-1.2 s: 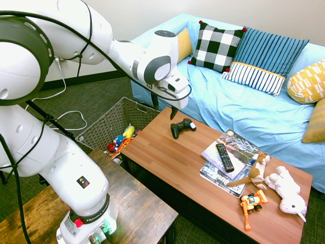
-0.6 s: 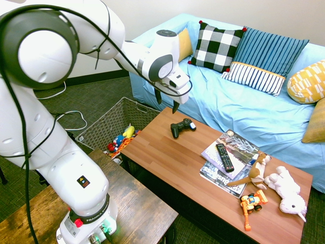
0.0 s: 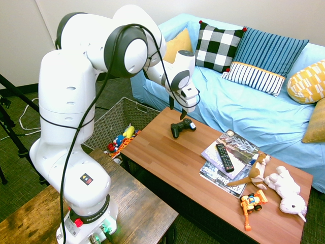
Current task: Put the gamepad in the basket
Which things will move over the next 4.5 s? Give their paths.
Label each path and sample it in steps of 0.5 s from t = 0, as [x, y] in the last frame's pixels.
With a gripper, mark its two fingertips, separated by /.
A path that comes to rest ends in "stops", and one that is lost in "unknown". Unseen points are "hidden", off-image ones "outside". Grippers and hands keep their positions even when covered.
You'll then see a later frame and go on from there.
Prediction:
black gamepad: [183, 127] [183, 127] [183, 127] [183, 127] [183, 126] [180, 122] [160, 108] [135, 108] [129, 116] [125, 122]
robot gripper: [172, 109]/[181, 119] [176, 116]/[184, 126] [177, 121]/[185, 131] [177, 124]/[184, 132] [178, 124]/[184, 131] [175, 120]/[180, 126] [155, 107]/[160, 111] [129, 107]/[136, 110] [124, 115]/[131, 119] [121, 121]/[127, 125]

